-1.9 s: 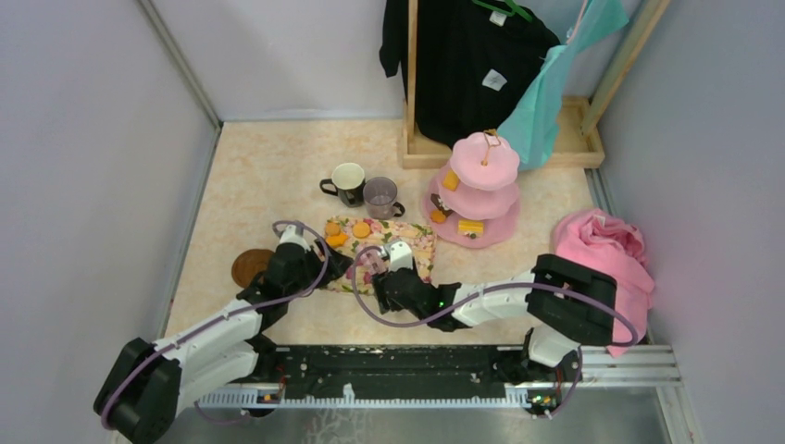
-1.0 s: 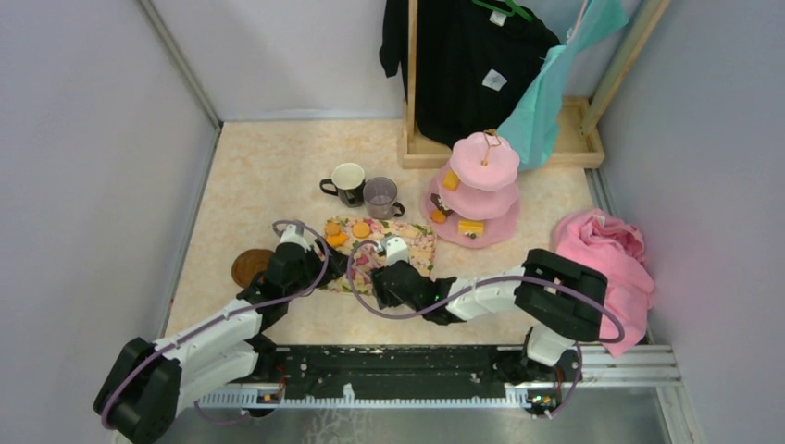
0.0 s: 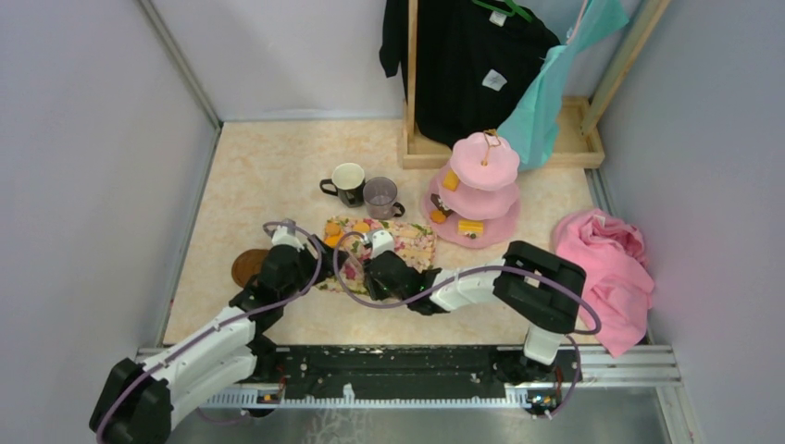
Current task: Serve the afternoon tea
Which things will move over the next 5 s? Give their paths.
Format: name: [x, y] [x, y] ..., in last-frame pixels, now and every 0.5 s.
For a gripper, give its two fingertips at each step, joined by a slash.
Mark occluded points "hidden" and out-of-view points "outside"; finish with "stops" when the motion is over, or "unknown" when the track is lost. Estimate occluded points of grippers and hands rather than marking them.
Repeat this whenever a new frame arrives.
robot's left gripper: [329, 261]/[347, 253] [322, 247]/[343, 238] [326, 245]/[347, 237] [327, 255]/[347, 247] [321, 255]/[345, 245] [306, 242]/[328, 228] stops
robot's right gripper: [366, 282]/[372, 279] [370, 283]/[375, 280] [361, 274]/[366, 271] [357, 267]/[362, 264] [359, 263]/[364, 260] [360, 254]/[366, 251] [358, 247]/[365, 244] [347, 225]/[353, 222] [350, 228]/[356, 224] [364, 251]/[369, 248] [360, 254]/[365, 251]

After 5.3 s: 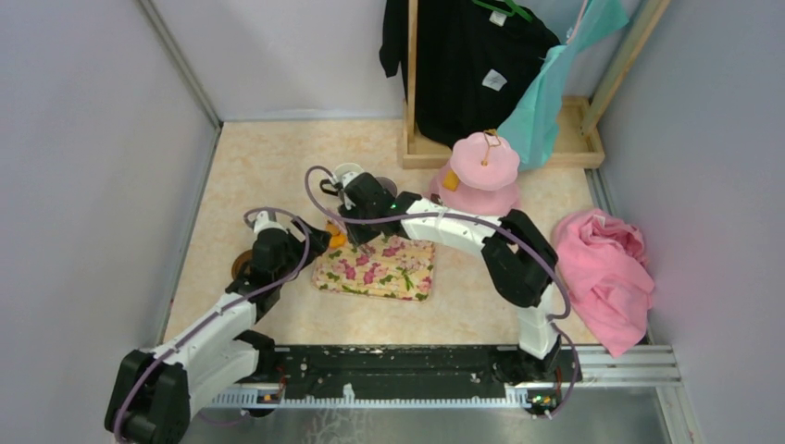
orange fish-shaped pastry: [337, 240] [336, 242] [335, 242] [333, 248] [331, 254] stops
round orange biscuit: [334, 228] [332, 230] [332, 230] [332, 236] [331, 243] stops
pink-tipped metal tongs: hidden hidden [365, 240] [368, 253] [370, 267] [371, 274] [375, 276] stops
robot's right gripper: [351, 240]/[355, 238] [353, 237]/[356, 235] [354, 247]/[357, 244] [361, 260]/[365, 258] [362, 271]/[366, 269] [370, 282]/[373, 279] [373, 282]/[378, 278] [370, 285]/[380, 278] [374, 284]/[384, 275] [376, 277]/[378, 275] [378, 276]/[385, 269]

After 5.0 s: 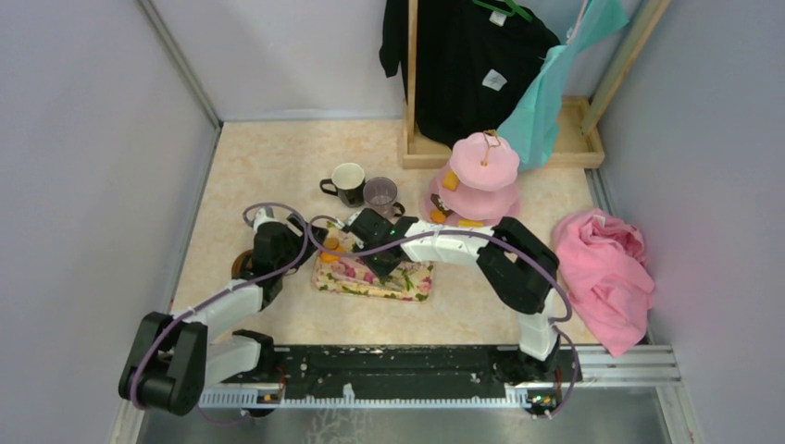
pink-tipped metal tongs: [379, 277] [367, 277] [364, 280] [362, 280] [364, 276] [364, 275] [364, 275] [364, 274] [364, 274] [362, 270] hidden
robot's left gripper: [310, 245]/[325, 230] [307, 244]/[322, 226] [298, 234]/[311, 215] [297, 238]/[308, 220] [299, 238]/[310, 220] stops
robot's right gripper: [378, 275]/[383, 270] [360, 254]/[385, 229] [350, 231]/[379, 210] [360, 265]/[381, 244] [368, 290]/[386, 266] [366, 285]/[378, 267] [368, 279]/[376, 267] [366, 277]/[375, 265] [367, 276]/[376, 264] [358, 275]/[366, 263] [351, 275]/[362, 258]

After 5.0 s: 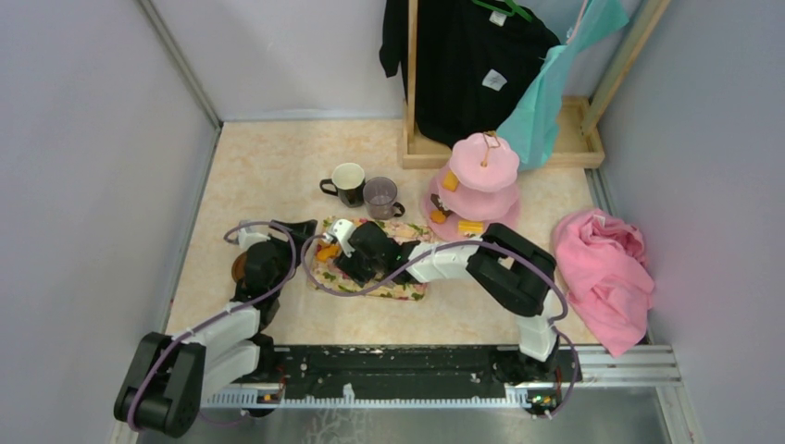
pink-tipped metal tongs: hidden hidden hidden hidden [379, 277] [377, 285] [370, 282] [363, 275] [363, 276] hidden hidden
robot's right gripper: [350, 275]/[361, 257] [352, 267]/[355, 263] [361, 270]/[364, 266] [369, 269]/[372, 265] [362, 266]/[365, 264] [353, 276]/[369, 267] [361, 284]/[382, 271] [364, 287]/[379, 276] [366, 288]/[373, 283] [361, 289]/[368, 284] [353, 284]/[361, 279]

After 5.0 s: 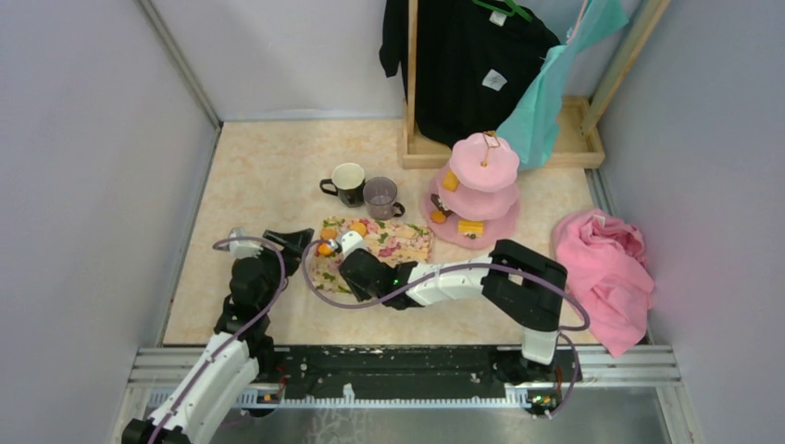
orange fish-shaped pastry: [328, 248] [327, 249] hidden hidden [323, 251] hidden [355, 253] hidden hidden hidden hidden
robot's right gripper: [353, 284]/[361, 279] [351, 279]/[360, 272] [347, 278]/[358, 268] [343, 276]/[356, 265] [342, 272]/[351, 264] [356, 276]/[364, 269] [373, 278]/[381, 272] [404, 264]/[415, 259] [439, 261]/[451, 258] [460, 252]/[472, 250] [471, 240]/[482, 239]

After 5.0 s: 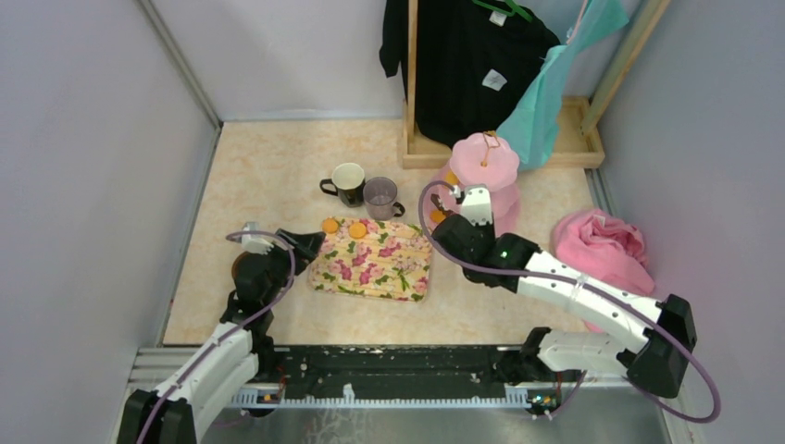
pink-tipped metal tongs: hidden hidden [475, 250] [469, 277] [482, 291] [491, 300] [491, 300] [491, 300] [491, 300] [487, 303] [480, 309]
robot's right gripper: [471, 240]/[482, 239] [473, 229]/[484, 228] [469, 228]/[488, 226] [467, 234]/[488, 232] [464, 250]/[486, 250] [469, 268]/[490, 274] [484, 279]/[504, 295] [491, 291]/[511, 308] [495, 288]/[510, 300] [495, 290]/[505, 296] [480, 300]/[481, 300]

